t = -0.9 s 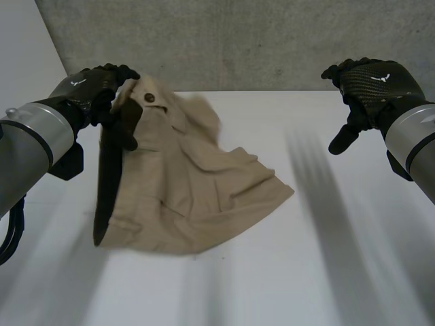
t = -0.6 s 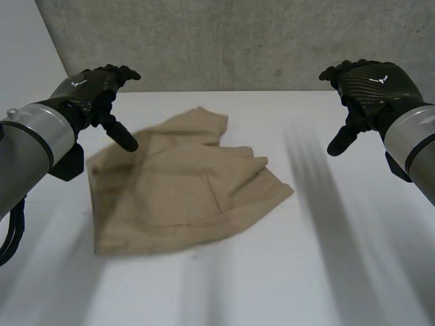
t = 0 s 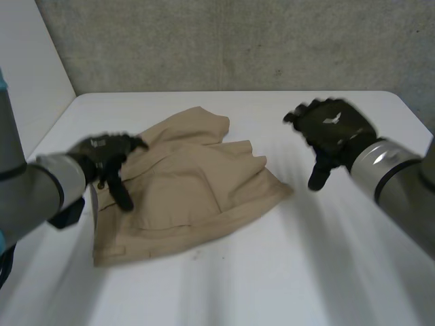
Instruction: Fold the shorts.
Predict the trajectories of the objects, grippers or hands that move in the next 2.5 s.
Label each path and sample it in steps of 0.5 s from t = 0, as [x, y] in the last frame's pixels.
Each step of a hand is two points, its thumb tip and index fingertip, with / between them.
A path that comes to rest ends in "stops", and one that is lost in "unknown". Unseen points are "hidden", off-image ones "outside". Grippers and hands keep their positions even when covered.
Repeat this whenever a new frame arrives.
khaki shorts: [183, 187] [180, 184] [174, 170] [176, 152] [212, 200] [223, 217]
left robot hand: [128, 206]/[146, 147] [118, 265]/[134, 206] [106, 179]/[110, 138] [231, 109]/[253, 57] [216, 176]/[242, 109] [186, 284]/[201, 215]
right robot hand: [313, 187]/[285, 120] [302, 213]/[269, 153] [306, 209]/[274, 148] [365, 146]/[350, 74] [356, 170]/[325, 108] [344, 221]/[303, 178]

